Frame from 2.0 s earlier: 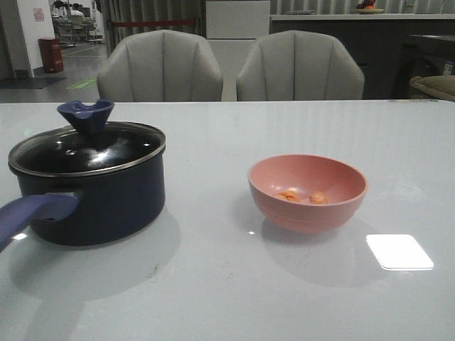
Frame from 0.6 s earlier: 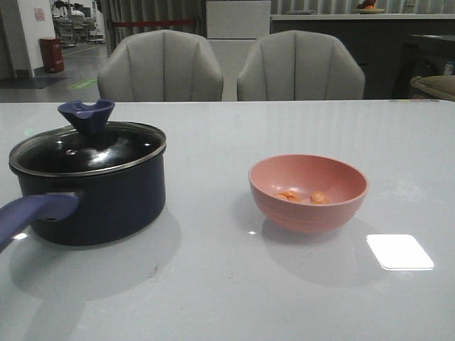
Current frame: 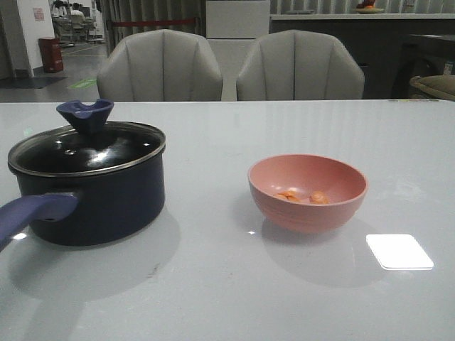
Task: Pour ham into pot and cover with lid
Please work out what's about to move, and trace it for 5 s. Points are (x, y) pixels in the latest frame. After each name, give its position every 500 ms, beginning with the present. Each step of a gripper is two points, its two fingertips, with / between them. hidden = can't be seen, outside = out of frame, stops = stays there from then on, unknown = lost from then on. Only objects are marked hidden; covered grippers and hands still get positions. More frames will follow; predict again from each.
glass lid with blue knob: (87, 144) (87, 144) (87, 144) (87, 144) (87, 144) (87, 144) (87, 144) (83, 136) (63, 92) hidden hidden
robot's left gripper: outside outside outside (14, 28)/(72, 16) (111, 76)/(157, 68) (120, 105)/(165, 100) (123, 120)/(166, 115) (126, 118)/(162, 114) (87, 57)/(126, 55) outside outside

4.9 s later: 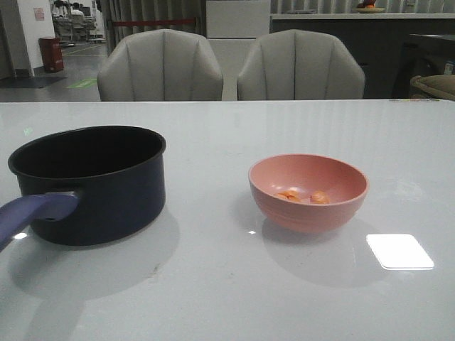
robot's left gripper: outside outside/(0, 188) outside/(9, 186) outside/(15, 99) outside outside outside outside stops
robot's right gripper: outside outside outside outside outside outside outside outside outside (379, 119)/(422, 123) (342, 173)/(374, 177)

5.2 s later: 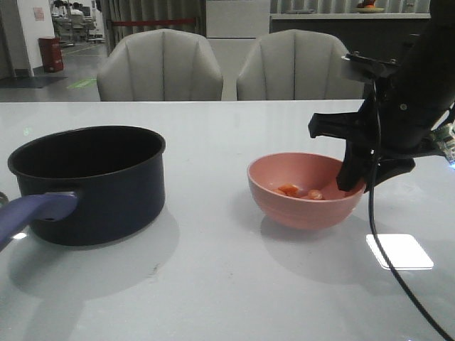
pink bowl: (307, 190) (219, 121) (142, 56) (97, 33) (83, 64) (91, 70) (148, 61) (289, 108) (318, 183) (320, 196) (320, 196)
ham slices: (299, 195) (214, 129) (141, 72) (106, 71) (100, 109) hidden hidden hidden hidden hidden hidden
robot's right gripper: (345, 181)/(359, 184) (315, 136)/(328, 138) (176, 41)/(189, 43) (134, 13)/(147, 10) (100, 27)/(109, 14) (106, 30)/(114, 16) (170, 52)/(183, 53) (311, 85)/(322, 86) (349, 170)/(361, 171) (340, 141)/(377, 141) (427, 12)/outside

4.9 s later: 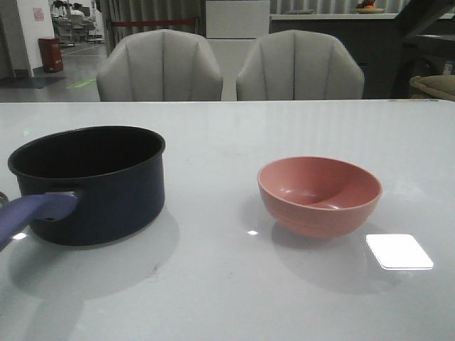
glass lid with blue knob: (2, 200) (2, 200) (2, 200) (2, 200) (2, 200) (2, 200) (2, 200) (3, 198) (4, 193) (14, 136) (55, 108)
robot's left gripper: outside outside outside outside outside outside outside outside outside/(3, 199) outside/(10, 112) (104, 97)/(136, 94)
robot's right gripper: (411, 27)/outside outside outside outside stops

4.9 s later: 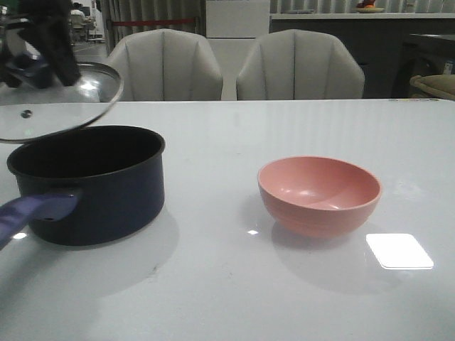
glass lid with blue knob: (45, 99) (85, 135) (83, 140) (81, 146) stops
robot's left gripper: (71, 80)/(105, 77) (121, 115)/(152, 112) (117, 122)/(148, 119) (118, 127)/(156, 124) (110, 96)/(150, 94) (84, 14)/(128, 10) outside outside outside outside outside

